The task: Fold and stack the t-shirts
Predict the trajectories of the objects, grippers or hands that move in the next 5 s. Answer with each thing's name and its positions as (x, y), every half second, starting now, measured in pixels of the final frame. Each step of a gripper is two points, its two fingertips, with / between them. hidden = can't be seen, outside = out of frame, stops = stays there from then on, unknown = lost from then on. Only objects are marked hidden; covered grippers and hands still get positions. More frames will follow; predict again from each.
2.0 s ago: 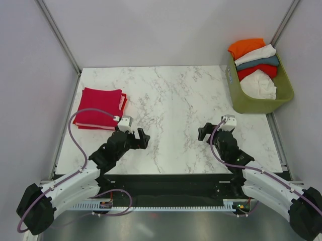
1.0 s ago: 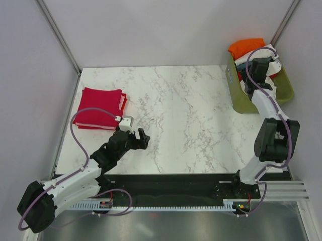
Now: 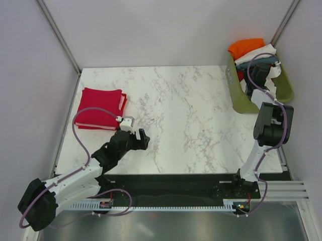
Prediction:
blue-grey t-shirt: (258, 62) (258, 64) (258, 64) (256, 67) (258, 79) (260, 86) (212, 69) (168, 123) (160, 138) stops
white and green t-shirt: (256, 54) (256, 54) (255, 55) (254, 57) (244, 72) (239, 80) (239, 81) (240, 81) (240, 80) (251, 81) (254, 83)
robot's right gripper: (246, 68)/(248, 74) (248, 60)/(250, 66) (246, 64)/(246, 64) (257, 57)/(257, 57) (277, 45)/(277, 45) (256, 78)/(256, 78) (230, 34)/(230, 34) (210, 73)/(215, 78) (217, 86)/(227, 91) (248, 74)/(258, 82) (213, 73)/(226, 76)

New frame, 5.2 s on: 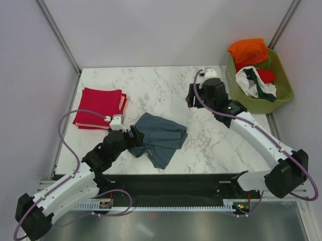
blue-grey t-shirt: (160, 138) (158, 139) (157, 139) (158, 138) (164, 135) (167, 134) (165, 135) (165, 136) (166, 135) (168, 132) (170, 130)
robot's left gripper: (129, 135)/(143, 134) (114, 133)/(128, 128) (114, 143)/(127, 136) (121, 150)/(133, 144) (127, 147)/(138, 142) (131, 140)/(141, 135) (131, 132)/(139, 128) (136, 133)/(136, 133) (133, 136)/(133, 136) (133, 135)/(133, 135) (129, 127)/(129, 127)
robot's right gripper: (187, 98)/(198, 97) (151, 142)/(160, 135) (145, 140)/(154, 131) (151, 134)/(151, 134) (186, 114)/(186, 114) (192, 112)/(203, 113) (163, 117)/(171, 115) (158, 122)/(167, 119) (158, 120)/(167, 118) (172, 116)/(173, 115) (196, 96)/(196, 96)

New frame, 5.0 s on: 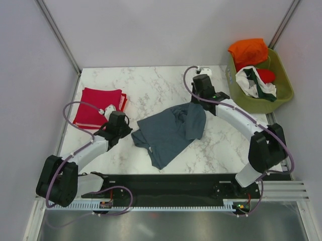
blue-grey t-shirt: (170, 131) (171, 129) (172, 129) (170, 126) (166, 118) stops
robot's left gripper: (129, 128)/(129, 128) (133, 124)/(137, 121) (137, 122)/(142, 119) (142, 118)/(142, 118) (127, 76)/(127, 76) (121, 109)/(121, 109) (122, 117)/(122, 117) (118, 111)/(118, 111) (117, 110)/(117, 110) (118, 110)/(118, 110) (133, 119)/(133, 119)
robot's right gripper: (194, 97)/(194, 97) (206, 99)/(206, 99) (205, 101)/(205, 101) (207, 100)/(207, 100) (218, 90)/(218, 90) (216, 119)/(227, 124) (179, 131)/(187, 129) (170, 126)/(176, 124) (175, 127)/(175, 127) (198, 117)/(198, 117) (196, 120)/(196, 120)

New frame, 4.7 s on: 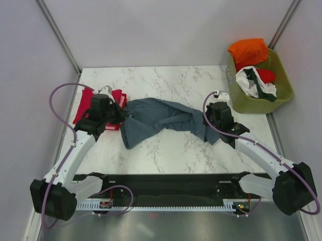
blue-grey t-shirt: (164, 119) (164, 119) (162, 119) (149, 117) (153, 117) (156, 108) (158, 93) (157, 116) (167, 132) (161, 58) (160, 59)
stack of folded red t-shirts: (100, 109) (100, 109) (98, 109) (90, 109) (86, 109) stops
robot's left gripper: (128, 115)/(128, 115) (132, 111)/(132, 111) (131, 112)/(131, 112) (116, 110)/(116, 110) (126, 109)/(126, 109) (118, 85)/(118, 85) (87, 68)/(87, 68) (33, 43)/(33, 43) (118, 53)/(118, 53) outside (113, 38)/(113, 38)
robot's right gripper: (204, 115)/(204, 115) (190, 121)/(190, 121) (185, 121)/(185, 121) (175, 123)/(175, 123) (204, 107)/(204, 107) (206, 88)/(206, 88) (224, 70)/(224, 70) (265, 65)/(265, 65) (215, 71)/(215, 71) (236, 16)/(236, 16) (219, 61)/(219, 61)

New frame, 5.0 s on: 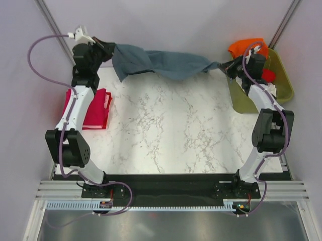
blue-grey t-shirt: (160, 61) (164, 81) (169, 95) (170, 103) (171, 102) (171, 100) (171, 98) stops
robot's left gripper: (114, 44)/(114, 44) (118, 80)/(118, 80) (115, 105)/(115, 105) (119, 123)/(119, 123) (116, 114)/(116, 114) (114, 98)/(114, 98) (116, 86)/(116, 86) (117, 78)/(117, 78) (119, 74)/(119, 74) (124, 70)/(124, 70) (129, 71)/(129, 71)
robot's right gripper: (218, 66)/(218, 66) (216, 90)/(216, 90) (224, 110)/(224, 110) (226, 127)/(226, 127) (226, 128)/(226, 128) (227, 117)/(227, 117) (227, 112)/(227, 112) (226, 108)/(226, 108) (225, 105)/(225, 105) (224, 104)/(224, 104) (222, 102)/(225, 105)

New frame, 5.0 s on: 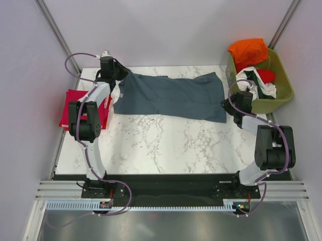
blue-grey t-shirt: (172, 96) (172, 96) (172, 96) (172, 96) (174, 98) (182, 103) (182, 103) (182, 103) (182, 105) (179, 107) (173, 100)
robot's left gripper: (129, 71)/(129, 70) (121, 79)/(132, 71) (118, 108)/(128, 99) (116, 111)/(125, 102) (116, 116)/(124, 106) (123, 123)/(130, 115) (125, 123)/(130, 117) (128, 117)/(129, 115) (123, 111)/(123, 111) (118, 119)/(118, 119) (92, 78)/(92, 78)
robot's right gripper: (221, 102)/(225, 106) (220, 107)/(225, 111) (220, 122)/(224, 128) (220, 118)/(222, 123) (228, 120)/(228, 120) (234, 131)/(234, 131) (234, 131)/(234, 131) (234, 130)/(234, 130) (235, 127)/(235, 127) (235, 125)/(235, 125) (252, 79)/(252, 79)

